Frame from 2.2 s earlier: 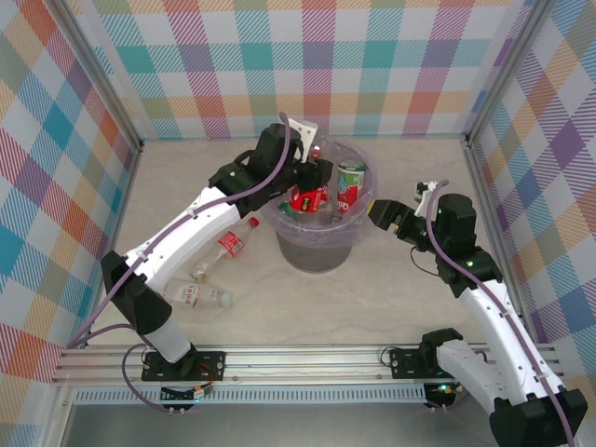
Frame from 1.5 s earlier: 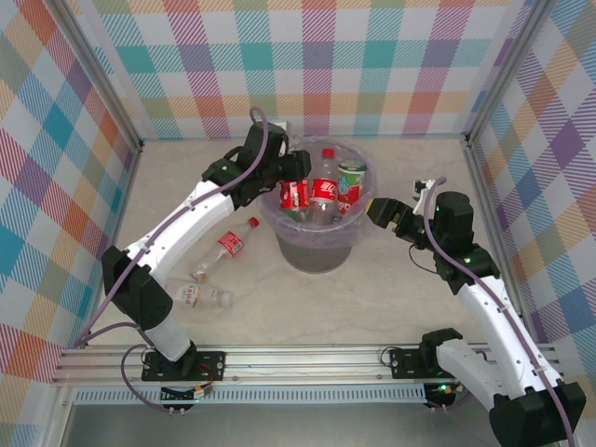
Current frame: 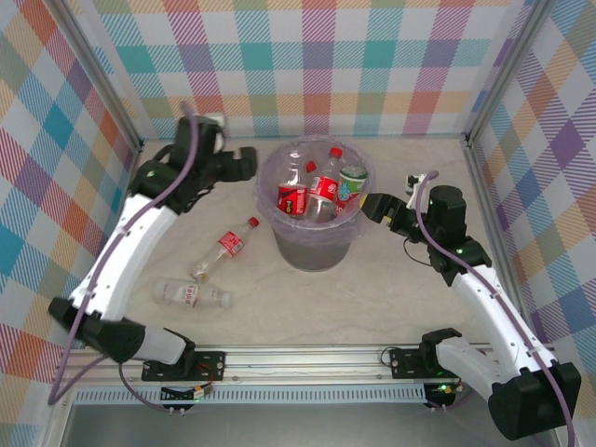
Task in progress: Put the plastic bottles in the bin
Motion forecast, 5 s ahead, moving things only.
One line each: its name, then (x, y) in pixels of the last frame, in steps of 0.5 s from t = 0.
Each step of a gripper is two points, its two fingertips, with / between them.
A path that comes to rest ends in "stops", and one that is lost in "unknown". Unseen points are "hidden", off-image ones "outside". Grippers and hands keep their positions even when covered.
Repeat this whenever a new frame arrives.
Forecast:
robot's left gripper: (210, 159)/(248, 157) (192, 225)/(226, 220) (212, 242)/(244, 239) (221, 237)/(245, 235) (220, 222)/(241, 220) (205, 191)/(225, 187) (212, 167)/(231, 164) (252, 148)/(271, 149) (187, 204)/(215, 196) (204, 233)/(235, 225) (217, 242)/(239, 237)

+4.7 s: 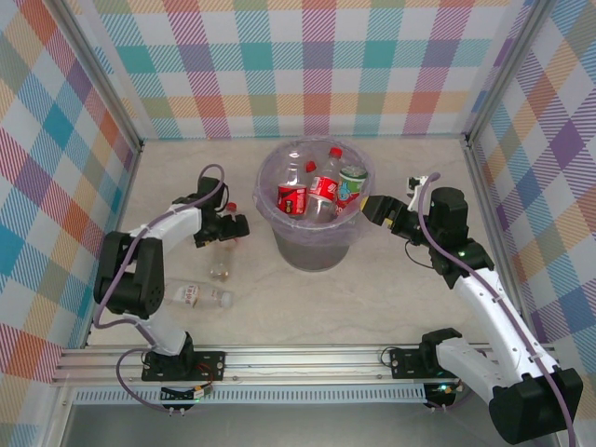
clear bottle with red label: (225, 242) (224, 237) (257, 207) (290, 177) (312, 163) (319, 172) (322, 177) stops
robot's left gripper: (211, 240)/(241, 232) (216, 236)/(235, 232) (190, 162)/(211, 157) (276, 135)/(295, 136) (309, 157)/(325, 159) (315, 175)/(338, 180) (302, 163)/(329, 170) (313, 177)/(332, 181) (263, 170)/(299, 174) (172, 266)/(202, 243) (184, 301)/(201, 269)

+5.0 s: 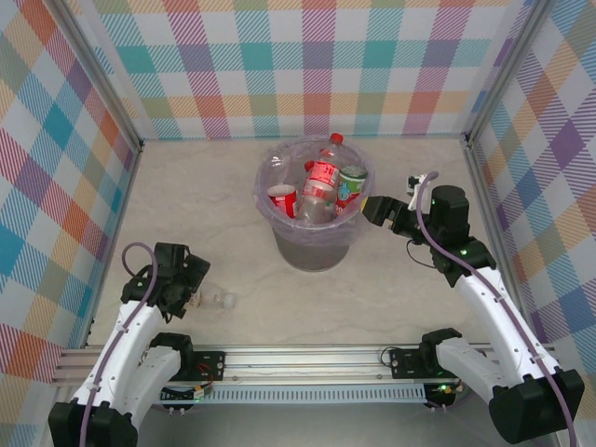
clear bottle with white label: (196, 294) (201, 288) (200, 274) (200, 229) (231, 214) (271, 214) (298, 185) (321, 141) (318, 120) (305, 128) (301, 146)
robot's left gripper: (184, 300)/(201, 269) (194, 299)/(205, 272) (193, 285)/(202, 267) (185, 236)/(198, 223) (221, 208)/(235, 211) (275, 216)/(285, 225) (281, 206)/(293, 218) (228, 187)/(259, 193) (248, 196)/(276, 191) (255, 199)/(282, 194) (260, 197)/(286, 192)
robot's right gripper: (364, 203)/(383, 210) (363, 203)/(383, 209) (363, 203)/(383, 209) (369, 198)/(391, 205) (352, 183)/(372, 178) (280, 191)/(300, 181) (277, 188)/(292, 180) (305, 140)/(323, 130) (317, 66)/(340, 59) (294, 107)/(315, 101) (288, 142)/(306, 135)

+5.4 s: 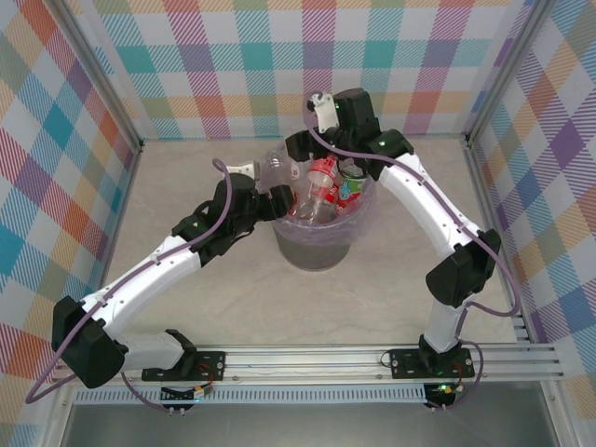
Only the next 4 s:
robot's left gripper: (261, 197)/(287, 192) (263, 197)/(288, 192) (264, 197)/(289, 192) (253, 174)/(287, 171) (167, 194)/(205, 184) (168, 240)/(201, 231) (184, 225)/(216, 220) stops
robot's right gripper: (290, 143)/(314, 133) (296, 106)/(313, 99) (290, 134)/(301, 130) (300, 110)/(323, 100) (426, 155)/(465, 160) (416, 232)/(448, 241) (410, 222)/(441, 229) (397, 217)/(428, 220) (397, 214)/(428, 217)

